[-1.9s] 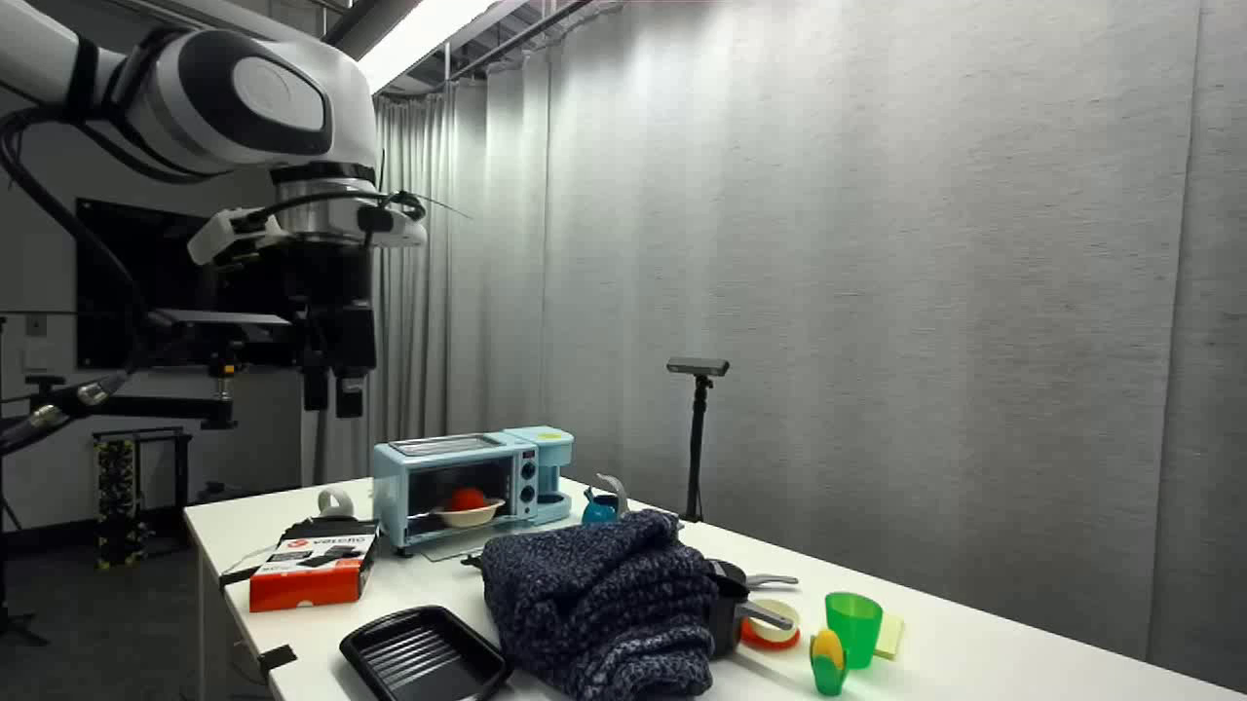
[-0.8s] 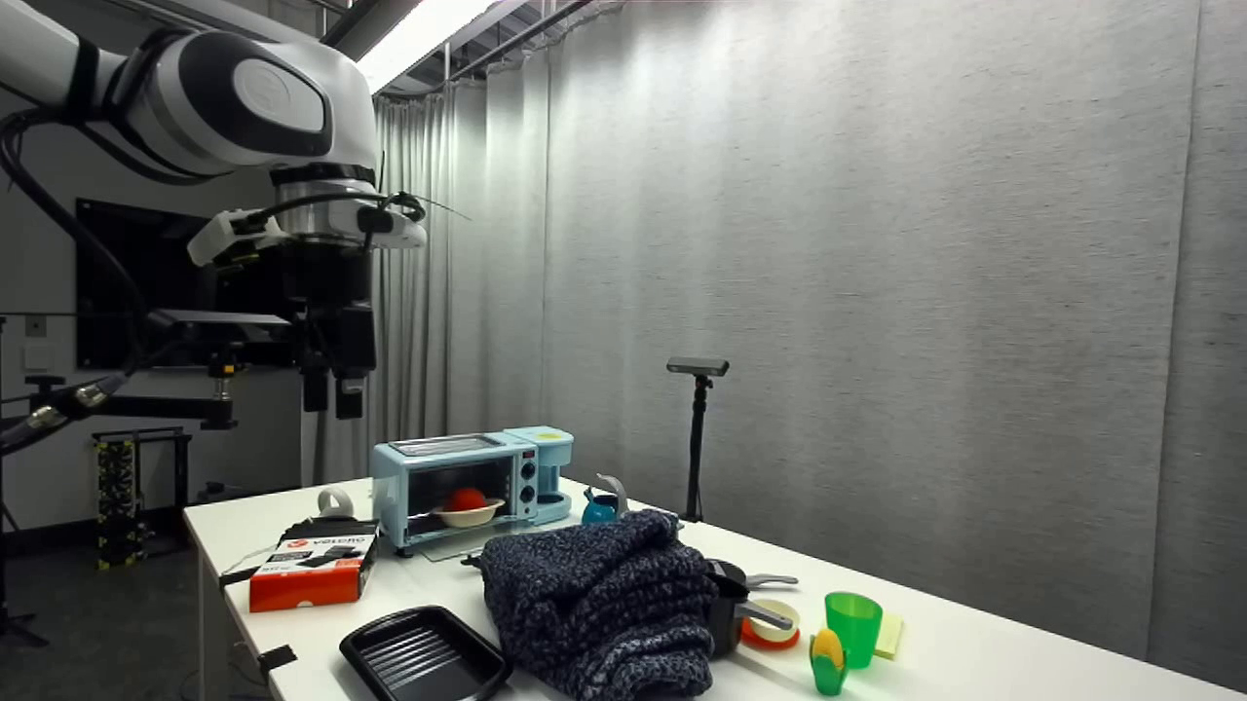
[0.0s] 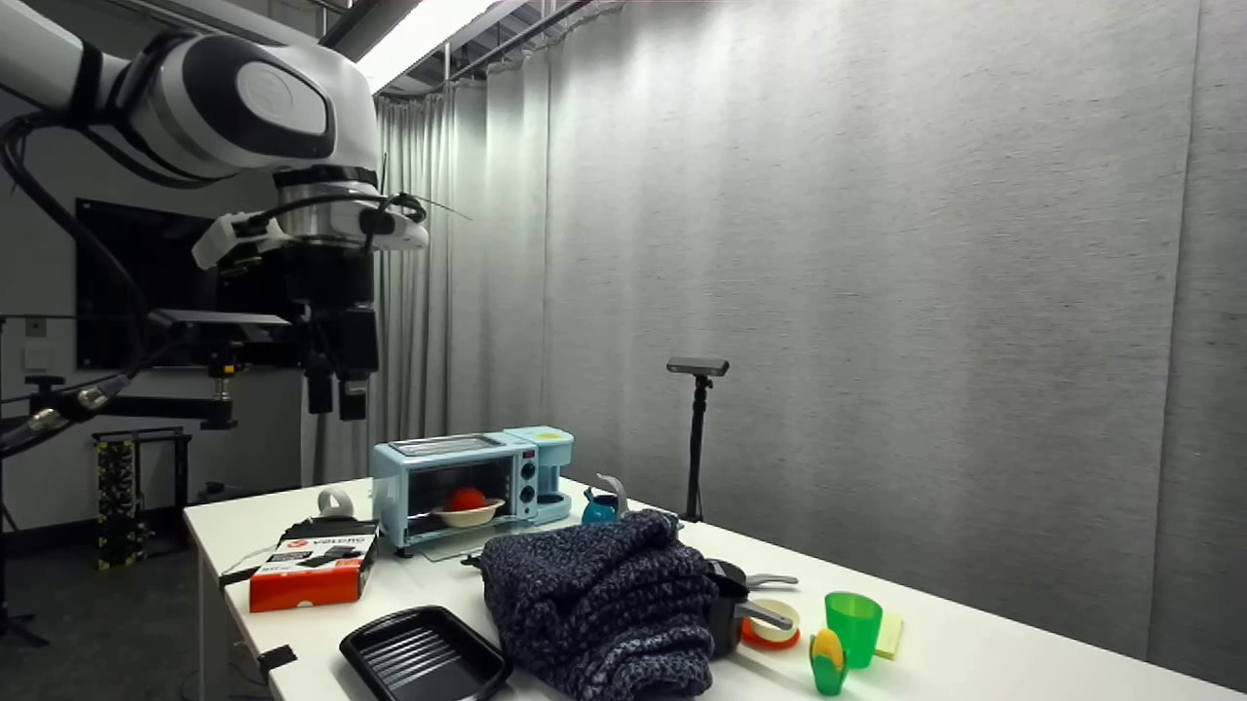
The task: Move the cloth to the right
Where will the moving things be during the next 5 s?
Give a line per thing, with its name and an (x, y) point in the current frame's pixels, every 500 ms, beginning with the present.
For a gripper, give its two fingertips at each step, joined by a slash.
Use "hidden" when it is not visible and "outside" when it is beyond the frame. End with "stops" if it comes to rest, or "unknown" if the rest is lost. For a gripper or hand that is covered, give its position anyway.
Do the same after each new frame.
gripper: (353, 420)/(325, 414) (444, 452)/(419, 444) (535, 480)/(509, 467) (555, 487)/(528, 475) (559, 487)/(534, 474) (593, 500)/(572, 478) (594, 525)/(573, 501) (611, 519)/(594, 498) (601, 534)/(597, 527) (616, 550)/(616, 549) (632, 596)/(632, 595)

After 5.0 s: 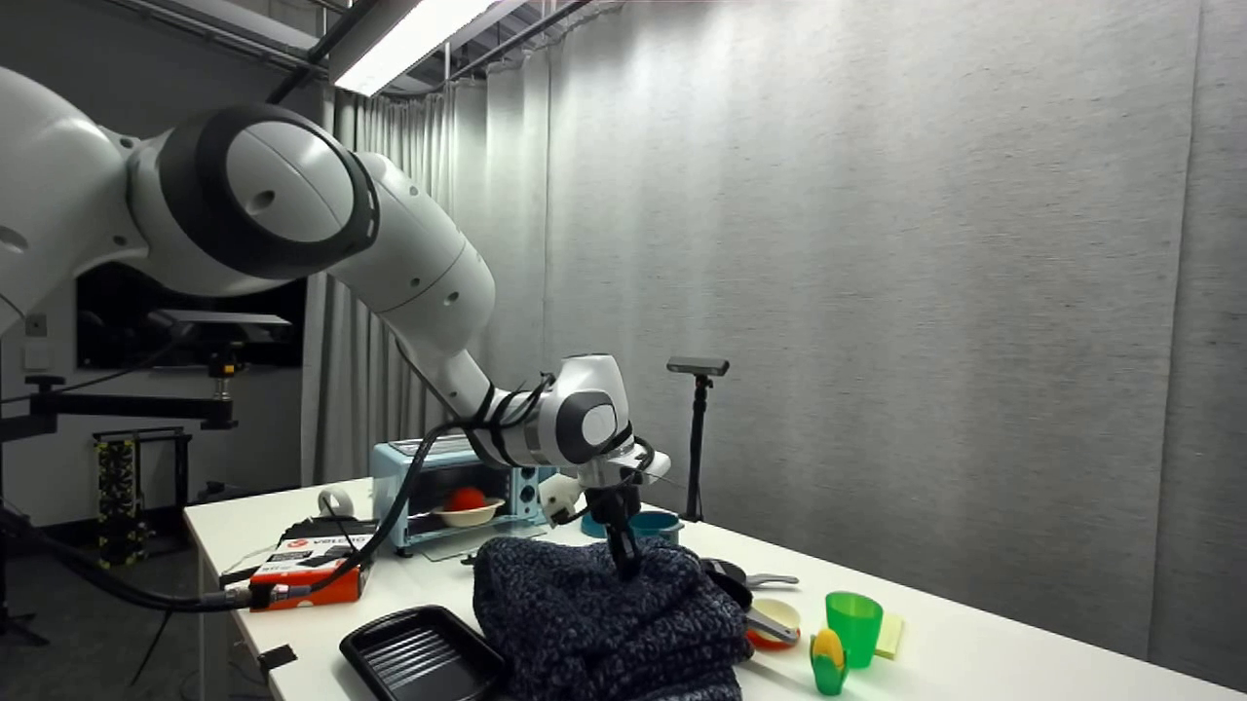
dark blue knitted cloth: (608, 621) (612, 622) (615, 623) (610, 625) (610, 625) (610, 625) (620, 630) (656, 645) stops
gripper: (632, 596)/(632, 595) (659, 628)/(659, 628) (673, 578)/(673, 578) (638, 504)/(633, 498) (601, 518)/(585, 499) (582, 562)/(573, 552) (592, 591)/(592, 590) (620, 632)/(620, 632) (638, 652)/(637, 652) (636, 622)/(636, 622) (583, 548)/(572, 534)

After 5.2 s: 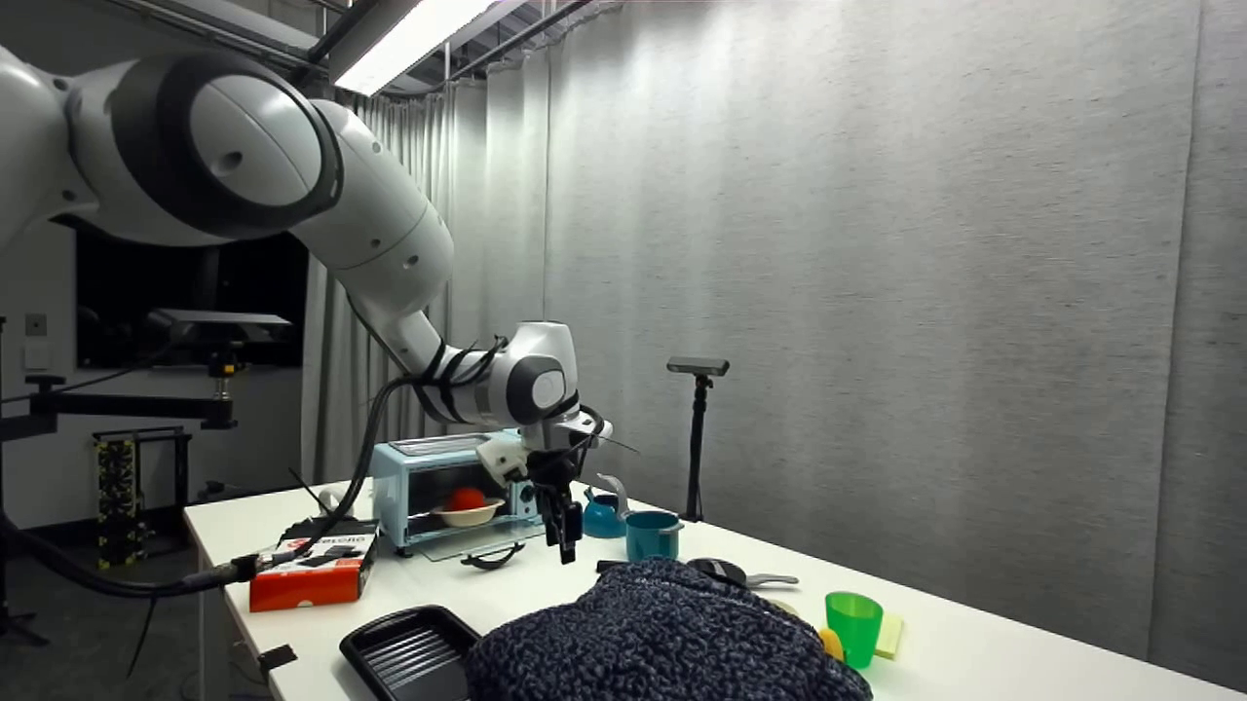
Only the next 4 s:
dark blue knitted cloth: (661, 648) (661, 648) (666, 654) (683, 665) (696, 669) (692, 664) (681, 658) stops
gripper: (569, 560)/(555, 543) (575, 599)/(574, 597) (607, 639)/(607, 639) (619, 670)/(619, 669) (630, 679)/(630, 678) (627, 656)/(627, 655) (632, 598)/(632, 598) (606, 505)/(605, 504) (603, 491)/(597, 483)

